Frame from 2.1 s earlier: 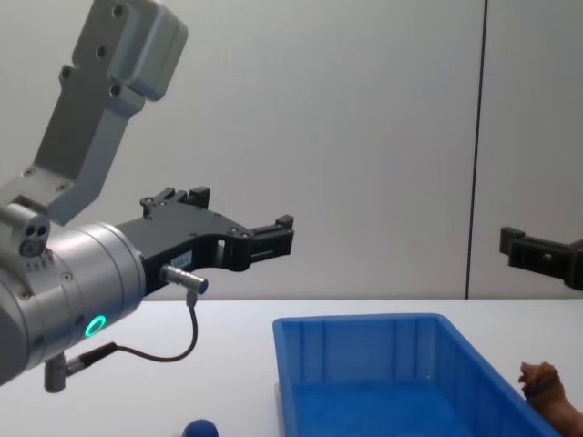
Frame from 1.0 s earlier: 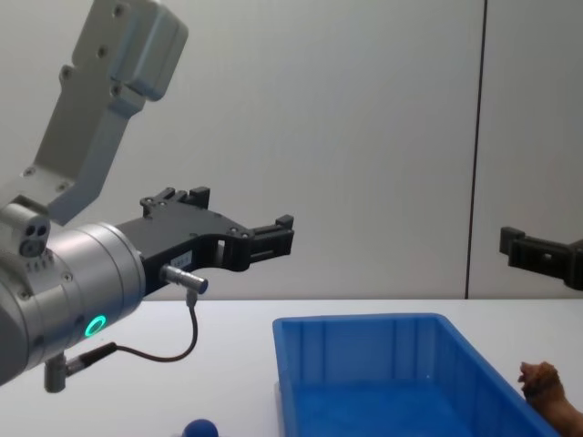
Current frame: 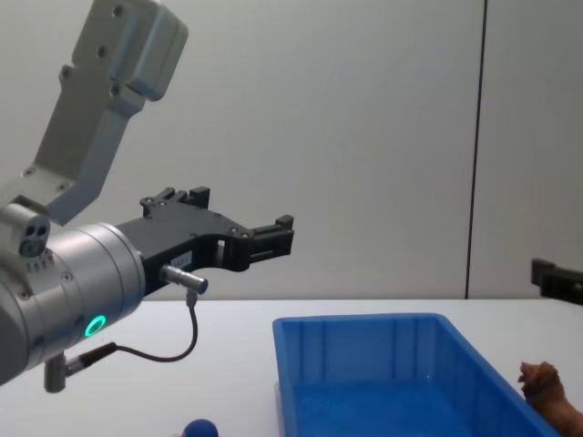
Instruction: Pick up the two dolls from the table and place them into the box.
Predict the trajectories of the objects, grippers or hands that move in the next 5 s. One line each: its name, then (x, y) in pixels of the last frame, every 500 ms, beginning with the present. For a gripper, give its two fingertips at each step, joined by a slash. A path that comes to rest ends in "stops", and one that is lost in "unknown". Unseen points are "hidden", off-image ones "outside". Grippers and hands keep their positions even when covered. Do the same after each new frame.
pink toy pig: hidden hidden hidden hidden hidden hidden (562, 296) (481, 306) (382, 404) (363, 432) (363, 432)
robot's right gripper: (535, 276)/outside (580, 327)/outside outside outside outside outside (572, 315)/outside (467, 301)/(495, 294) (378, 322)/(428, 307) (404, 319)/(474, 300) (481, 322)/(557, 302)

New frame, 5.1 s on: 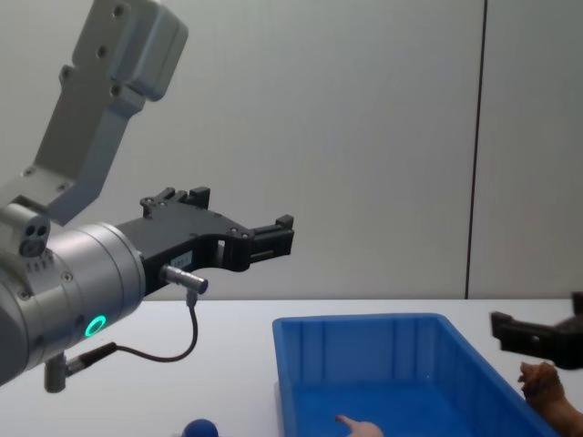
brown toy lion: (554, 403) (554, 403) (554, 403) (552, 403) (544, 351) (510, 325) (440, 355) (369, 385) (341, 397) stops
robot's left gripper: (204, 202)/(282, 230) (204, 202)/(282, 230) (204, 202)/(282, 230) (204, 202)/(282, 230) (204, 202)/(282, 230) (204, 202)/(282, 230) (204, 202)/(282, 230) (204, 202)/(282, 230) (204, 202)/(282, 230) (198, 211)/(275, 238) (172, 262)/(249, 286)
robot's right gripper: (493, 328)/(571, 308) (536, 374)/outside (538, 419)/outside (542, 435)/(579, 427) (545, 390)/(571, 383) (500, 304)/(526, 299) (419, 295)/(452, 287) (409, 305)/(475, 291) (474, 304)/(551, 289) (507, 304)/outside (518, 305)/outside

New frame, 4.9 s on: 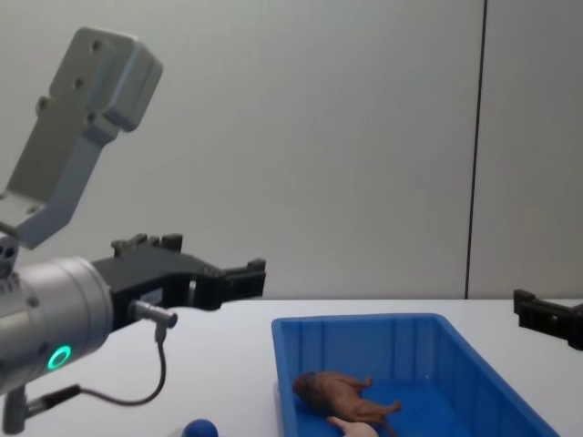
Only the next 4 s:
blue rounded toy: (200, 432) hidden hidden hidden (199, 432) (210, 398) (238, 320) (296, 320) (344, 424)
robot's left gripper: (177, 249)/(254, 274) (162, 313)/(239, 334) (161, 369)/(237, 389) (168, 414)/(237, 433) (186, 434)/outside (192, 395)/(212, 401) (220, 299)/(235, 304) (294, 228)/(314, 233) (352, 196)/(406, 209)

